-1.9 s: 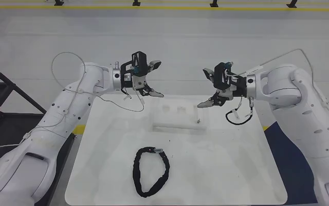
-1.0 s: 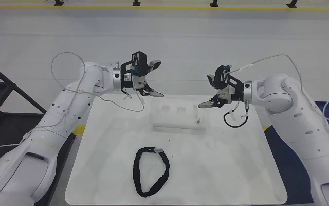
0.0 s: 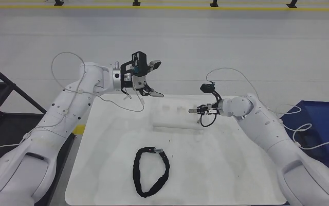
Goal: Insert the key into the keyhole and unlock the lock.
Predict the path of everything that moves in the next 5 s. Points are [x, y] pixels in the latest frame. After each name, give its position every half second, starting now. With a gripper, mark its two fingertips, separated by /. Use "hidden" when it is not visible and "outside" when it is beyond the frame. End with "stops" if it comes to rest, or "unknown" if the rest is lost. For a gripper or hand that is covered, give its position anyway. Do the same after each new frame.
small silver key: [198, 121] [198, 121] [198, 121] [198, 121] [198, 121] [197, 120] [194, 119] [192, 118] [202, 108] [209, 101] [209, 101]
robot's right gripper: [188, 111]/[205, 109] [188, 111]/[206, 109] [184, 117]/[207, 115] [187, 122]/[205, 120] [195, 122]/[198, 121] [197, 121]/[197, 121] [195, 119]/[196, 119] [189, 121]/[189, 121] [203, 106]/[204, 106] [211, 100]/[211, 100] [211, 100]/[211, 100]

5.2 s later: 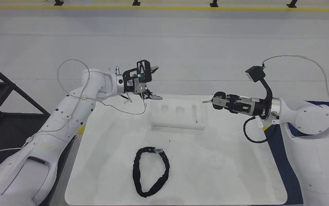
small silver key: [209, 101] [209, 101] [209, 101] [209, 101] [209, 101] [209, 101] [209, 101] [207, 104] [201, 110] [194, 119] [192, 122]
black chain lock: [151, 171] [151, 171] [151, 171] [151, 171] [151, 172] [151, 172] [151, 172] [154, 164] [163, 147] [172, 138] [171, 141]
robot's left gripper: [157, 67]/[162, 100] [155, 96]/[157, 126] [159, 120]/[155, 147] [162, 129]/[155, 156] [160, 133]/[154, 160] [159, 136]/[153, 164] [160, 146]/[157, 158] [163, 144]/[163, 145] [172, 133]/[171, 134] [177, 127]/[177, 128] [178, 127]/[178, 128]
robot's right gripper: [211, 100]/[211, 100] [211, 100]/[211, 100] [211, 100]/[211, 100] [211, 100]/[211, 100] [211, 100]/[211, 100] [211, 100]/[211, 100] [211, 100]/[211, 100] [211, 100]/[211, 100] [200, 110]/[200, 110] [194, 119]/[194, 119] [193, 121]/[193, 121]

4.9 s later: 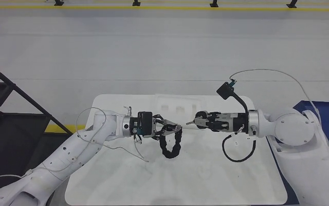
small silver key: [193, 122] [191, 123] [189, 123] [189, 122] [188, 122] [188, 123] [187, 124] [186, 125] [187, 126] [184, 127] [182, 127]
black chain lock: [171, 142] [173, 138] [175, 135] [176, 137] [176, 137] [175, 137] [175, 137] [176, 137] [177, 138] [172, 140] [167, 142]
robot's left gripper: [178, 127]/[178, 128] [179, 124]/[179, 125] [181, 122]/[181, 124] [182, 124]/[183, 125] [182, 123]/[182, 124] [182, 122]/[182, 123] [182, 124]/[182, 125] [184, 125]/[184, 126] [184, 127]/[184, 128] [177, 125]/[178, 126] [172, 131]/[173, 132]
robot's right gripper: [193, 121]/[193, 121] [193, 120]/[193, 120] [189, 122]/[190, 122] [188, 121]/[189, 121] [188, 122]/[189, 122] [188, 123]/[188, 123] [187, 123]/[188, 123] [186, 124]/[187, 124] [179, 125]/[191, 119] [178, 142]/[199, 115] [187, 150]/[202, 117]

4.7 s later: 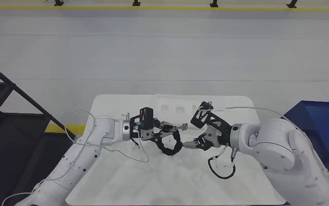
small silver key: [182, 127] [181, 127] [181, 128] [181, 130] [181, 131] [180, 130] [176, 125] [175, 126] [174, 128] stops
black chain lock: [169, 141] [166, 142] [164, 143] [165, 144] [166, 145] [164, 144] [162, 141] [163, 143] [161, 144] stops
robot's left gripper: [174, 129]/[174, 130] [172, 130]/[172, 131] [172, 130]/[172, 131] [173, 131]/[173, 132] [174, 131]/[174, 132] [171, 132]/[171, 134] [169, 128]/[169, 129] [169, 128]/[169, 129] [167, 130]/[167, 132] [167, 132]/[167, 133] [167, 134]/[167, 135]
robot's right gripper: [183, 147]/[201, 117] [187, 150]/[202, 117] [184, 165]/[188, 124] [181, 168]/[182, 126] [182, 164]/[184, 122] [182, 160]/[183, 118] [177, 162]/[179, 120] [174, 159]/[176, 117] [174, 147]/[175, 120] [175, 135]/[176, 123] [171, 131]/[171, 130]

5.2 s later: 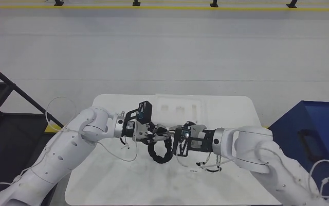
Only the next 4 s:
small silver key: [174, 130] [176, 129] [177, 129] [177, 133] [176, 140] [176, 143] stops
black chain lock: [160, 146] [166, 152] [166, 151] [165, 152] [163, 154] stops
robot's left gripper: [168, 134]/[168, 135] [170, 133]/[170, 134] [169, 130]/[169, 131] [169, 136]/[169, 137] [169, 142]/[169, 143] [171, 127]/[174, 147] [164, 81]/[168, 113] [164, 66]/[168, 98] [165, 67]/[168, 99]
robot's right gripper: [170, 132]/[170, 132] [175, 129]/[176, 128] [178, 138]/[189, 113] [185, 140]/[199, 109] [187, 138]/[201, 108] [187, 140]/[198, 110] [189, 130]/[198, 101] [199, 104]/[204, 75] [198, 101]/[204, 72]

